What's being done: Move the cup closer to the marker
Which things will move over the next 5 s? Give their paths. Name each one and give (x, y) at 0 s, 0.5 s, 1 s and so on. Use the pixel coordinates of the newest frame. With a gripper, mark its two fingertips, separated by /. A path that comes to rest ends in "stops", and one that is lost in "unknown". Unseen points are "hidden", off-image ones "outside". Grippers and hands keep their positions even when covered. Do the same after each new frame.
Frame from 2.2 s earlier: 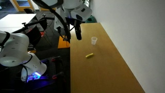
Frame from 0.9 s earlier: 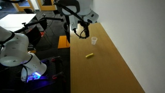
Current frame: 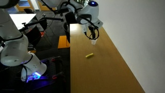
gripper: (93, 38)/(92, 32) (92, 39)/(90, 33) (91, 40)/(89, 35) (91, 40)/(89, 35) (91, 40)/(89, 36) (93, 40)/(91, 36) (94, 41)/(93, 37) (94, 41)/(92, 37) (94, 42)/(93, 38) (94, 43)/(93, 39) (95, 44)/(94, 40)

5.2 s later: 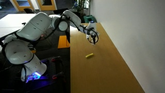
clear plastic cup: (94, 41) (94, 41) (94, 41) (94, 41) (94, 40) (94, 39) (94, 39) (91, 40) (89, 42) (87, 44) (85, 46)
gripper: (95, 44)/(94, 40) (95, 43)/(94, 40) (95, 43)/(94, 40) (95, 42)/(95, 41) (94, 41)/(94, 41) (95, 40)/(95, 40) (95, 40)/(95, 40) (91, 40)/(91, 40) (90, 43)/(90, 43) (87, 48)/(87, 48) (84, 49)/(84, 48)

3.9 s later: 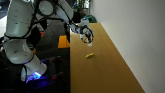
clear plastic cup: (90, 42) (87, 44) (85, 46) (83, 48) stops
gripper: (90, 42)/(90, 42) (87, 48)/(87, 47) (84, 49)/(84, 48) (83, 49)/(83, 49) (84, 50)/(84, 50) (84, 51)/(84, 50) (85, 51)/(85, 47) (86, 48)/(85, 43) (88, 47)/(87, 42) (88, 46)/(86, 41) (85, 45)/(83, 41)

